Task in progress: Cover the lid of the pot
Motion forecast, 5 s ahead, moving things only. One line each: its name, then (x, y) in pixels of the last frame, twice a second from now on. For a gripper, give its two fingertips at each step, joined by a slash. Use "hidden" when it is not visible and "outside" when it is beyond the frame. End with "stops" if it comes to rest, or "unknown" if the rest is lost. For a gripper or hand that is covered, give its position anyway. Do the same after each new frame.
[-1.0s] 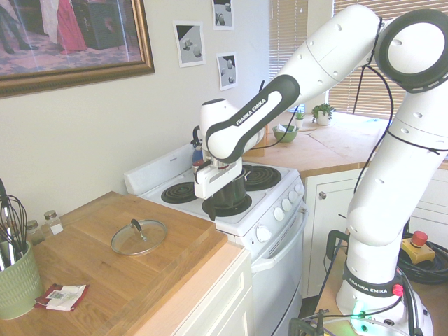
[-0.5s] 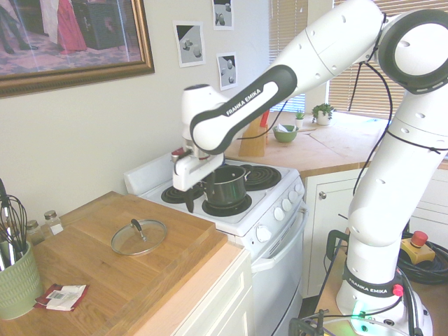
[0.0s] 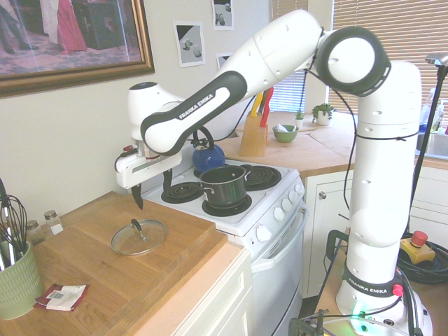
glass pot lid: (139, 237) (139, 237) (139, 237) (139, 237) (139, 237) (138, 230) (142, 193) (182, 160) (222, 161) (224, 168) (217, 170)
robot gripper: (141, 209)/(167, 195) (126, 222)/(155, 209) (124, 230)/(152, 217) (130, 232)/(149, 222) (133, 233)/(144, 227) (133, 226)/(139, 223) (137, 186)/(143, 184) (177, 153)/(183, 151) (219, 154)/(224, 153) (221, 162)/(226, 160) (214, 165)/(218, 163)

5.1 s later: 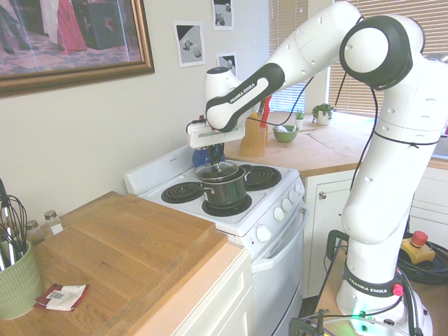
glass pot lid: (216, 171) (220, 173) (223, 174) (223, 174) (227, 170) (221, 173) stops
robot gripper: (213, 165)/(217, 163) (216, 167)/(220, 165) (219, 168)/(223, 166) (220, 167)/(225, 165) (223, 165)/(227, 163) (218, 167)/(222, 165) (217, 168)/(222, 166) (217, 169)/(222, 167) (218, 169)/(223, 167) (214, 163)/(224, 158) (205, 149)/(221, 144)

